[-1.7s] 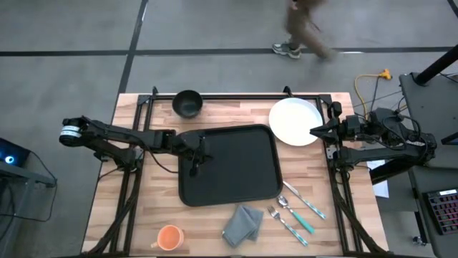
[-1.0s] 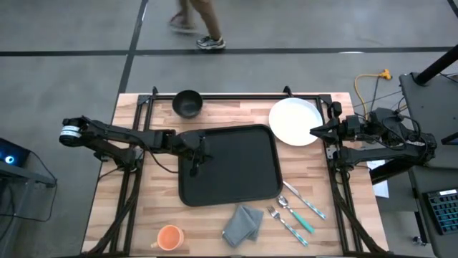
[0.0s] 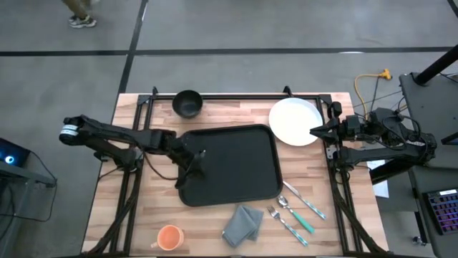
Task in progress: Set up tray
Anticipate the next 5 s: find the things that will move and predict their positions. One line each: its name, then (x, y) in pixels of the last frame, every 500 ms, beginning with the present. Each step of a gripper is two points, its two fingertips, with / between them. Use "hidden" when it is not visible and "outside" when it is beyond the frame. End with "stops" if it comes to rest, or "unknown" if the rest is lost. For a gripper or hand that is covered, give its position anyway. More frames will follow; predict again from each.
orange mug: (170, 237) (170, 237) (170, 237) (170, 237) (170, 237) (170, 237) (170, 237) hidden hidden hidden (188, 177)
robot's left gripper: (206, 177)/(206, 177) (191, 196)/(191, 196) (179, 207)/(179, 207) (176, 217)/(176, 217) (173, 230)/(173, 230) (169, 230)/(169, 231) (168, 221)/(166, 229) (173, 224)/(171, 233) (174, 228)/(174, 228) (182, 216)/(182, 216) (186, 177)/(186, 177)

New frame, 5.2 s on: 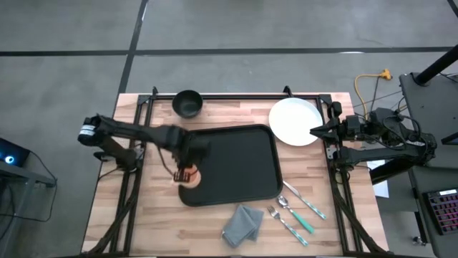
orange mug: (188, 177) (191, 145) (191, 139) (190, 140) (190, 139) (190, 138) (190, 138) hidden (190, 138) stops
robot's left gripper: (190, 162)/(190, 162) (191, 128)/(191, 128) (190, 127)/(190, 127) (190, 127)/(190, 127) (190, 126)/(190, 127) (188, 125)/(189, 129) (191, 115)/(193, 118) (216, 155)/(215, 159) (185, 196)/(181, 201) (178, 194)/(174, 198) (174, 199)/(170, 203)

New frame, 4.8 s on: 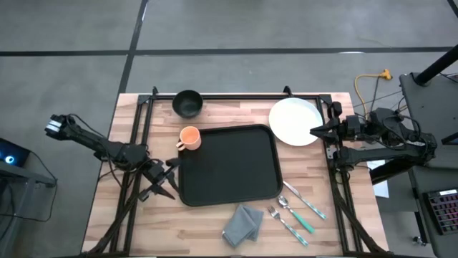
robot's left gripper: (179, 192)/(175, 196) (165, 210)/(161, 214) (153, 210)/(148, 213) (156, 196)/(151, 200) (159, 198)/(155, 201) stops
robot's right gripper: (310, 132)/(310, 131) (310, 132)/(310, 131) (310, 132)/(310, 131) (310, 132)/(310, 131) (310, 132)/(310, 131) (310, 132)/(310, 131) (310, 132)/(310, 131) (310, 132)/(310, 131) (289, 137)/(289, 137) (282, 149)/(282, 148) (286, 139)/(286, 139)

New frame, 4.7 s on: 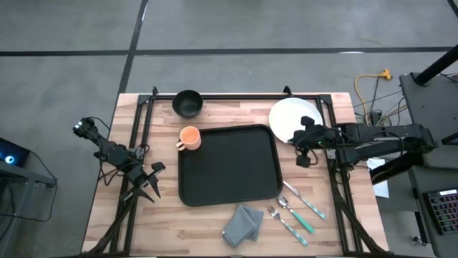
white plate: (296, 122) (296, 122) (296, 122) (296, 122) (296, 122) (296, 122) (296, 122) (296, 122) (296, 122) (297, 119) (304, 117)

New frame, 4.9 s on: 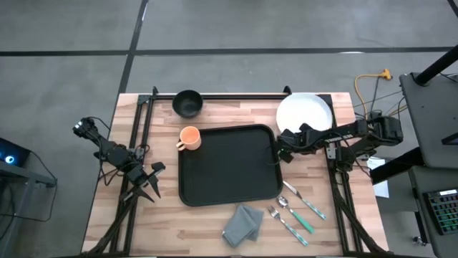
white plate: (304, 116) (302, 120) (288, 120) (273, 122) (259, 133) (238, 151) (217, 170) (210, 174) stops
robot's right gripper: (290, 141)/(291, 141) (284, 137)/(284, 137) (274, 138)/(274, 138) (266, 147)/(266, 147) (261, 159)/(261, 159) (250, 174)/(250, 174) (234, 191)/(234, 191) (229, 194)/(229, 193) stops

